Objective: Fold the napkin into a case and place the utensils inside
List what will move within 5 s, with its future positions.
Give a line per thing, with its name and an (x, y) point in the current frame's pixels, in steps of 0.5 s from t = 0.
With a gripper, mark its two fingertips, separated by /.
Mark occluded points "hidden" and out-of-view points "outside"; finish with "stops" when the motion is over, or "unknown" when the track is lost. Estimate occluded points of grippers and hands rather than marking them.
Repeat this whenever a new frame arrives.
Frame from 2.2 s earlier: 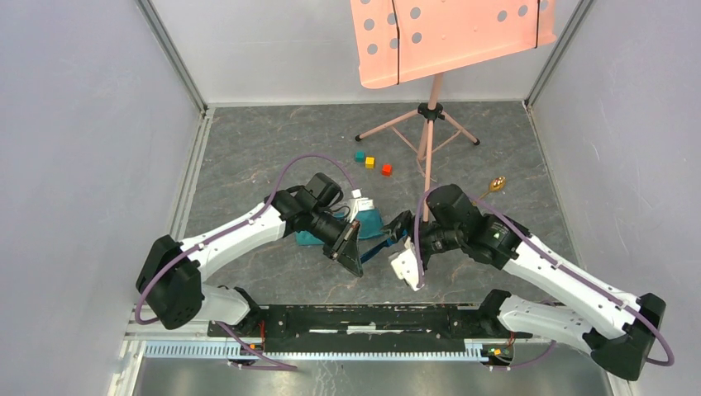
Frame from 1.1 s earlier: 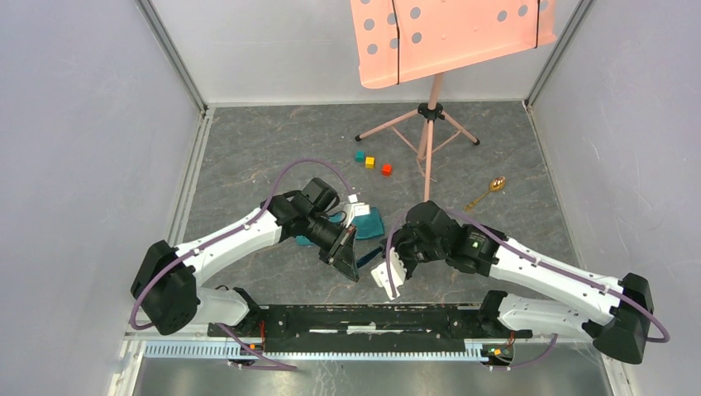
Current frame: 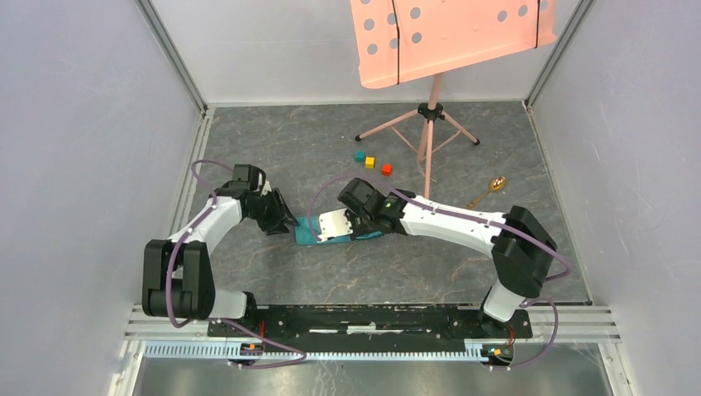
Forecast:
blue utensil: (350, 232) (340, 230) (337, 226) (338, 225) (337, 224) stops
robot's left gripper: (290, 229)/(298, 224) (293, 230)/(299, 226) (294, 231)/(299, 228) (295, 231)/(300, 228) (296, 231)/(300, 227) (296, 231)/(301, 227) (292, 229)/(301, 223) (288, 215)/(299, 210) (294, 212)/(305, 209) (307, 222)/(318, 220) (306, 224)/(317, 223)
robot's right gripper: (367, 218)/(367, 215) (369, 217)/(369, 215) (365, 217)/(365, 215) (353, 219)/(353, 217) (341, 222)/(341, 220) (338, 221)/(338, 219) (338, 219)/(336, 206) (411, 218)/(418, 186) (482, 199)/(498, 186) (480, 200)/(485, 181) (481, 195)/(483, 178)

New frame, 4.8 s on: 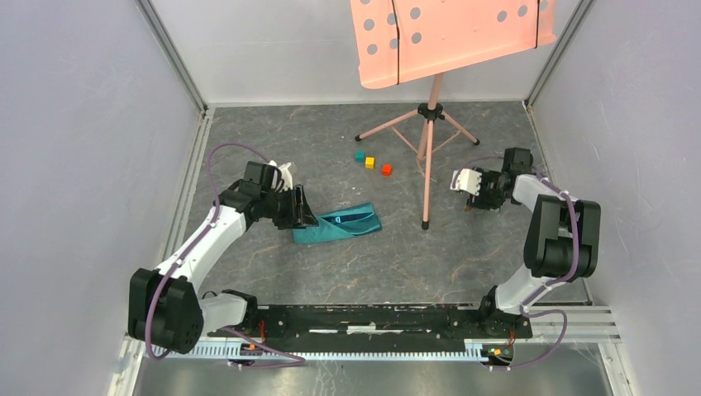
gold spoon: (486, 193) (482, 194) (477, 199) (471, 206) (465, 210) (459, 213) (449, 210) (400, 192) (368, 216) (366, 224) (359, 225)
robot's left gripper: (307, 225)/(318, 223) (305, 225)/(316, 222) (305, 224)/(316, 222) (306, 222)/(316, 220) (305, 220)/(315, 219) (302, 218)/(312, 216) (296, 215)/(308, 212) (292, 233)/(306, 226) (286, 238)/(299, 231) stops
robot's right gripper: (481, 203)/(484, 185) (479, 192)/(480, 183) (473, 192)/(473, 192) (466, 205)/(466, 205) (459, 214)/(468, 209) (456, 216)/(461, 212) (469, 215)/(469, 215) (422, 184)/(422, 184) (363, 215)/(363, 215) (371, 220)/(371, 220) (365, 224)/(365, 224)

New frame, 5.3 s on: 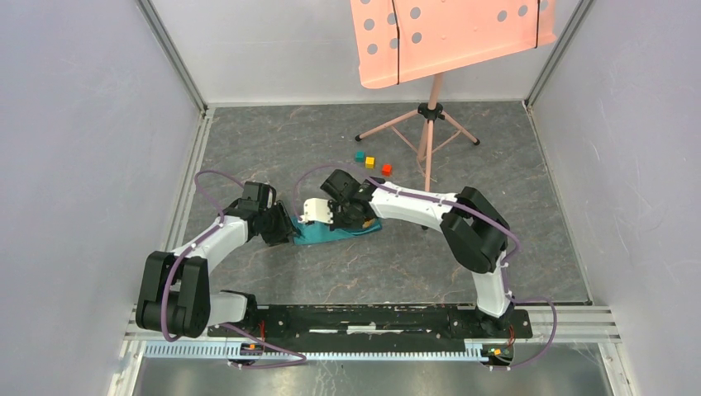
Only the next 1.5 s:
robot's left gripper: (289, 239)/(298, 234) (288, 239)/(299, 233) (282, 213)/(299, 205) (229, 139)/(256, 143)
robot's right gripper: (349, 224)/(349, 224) (336, 227)/(335, 225) (354, 218)/(359, 187) (456, 178)/(496, 152)

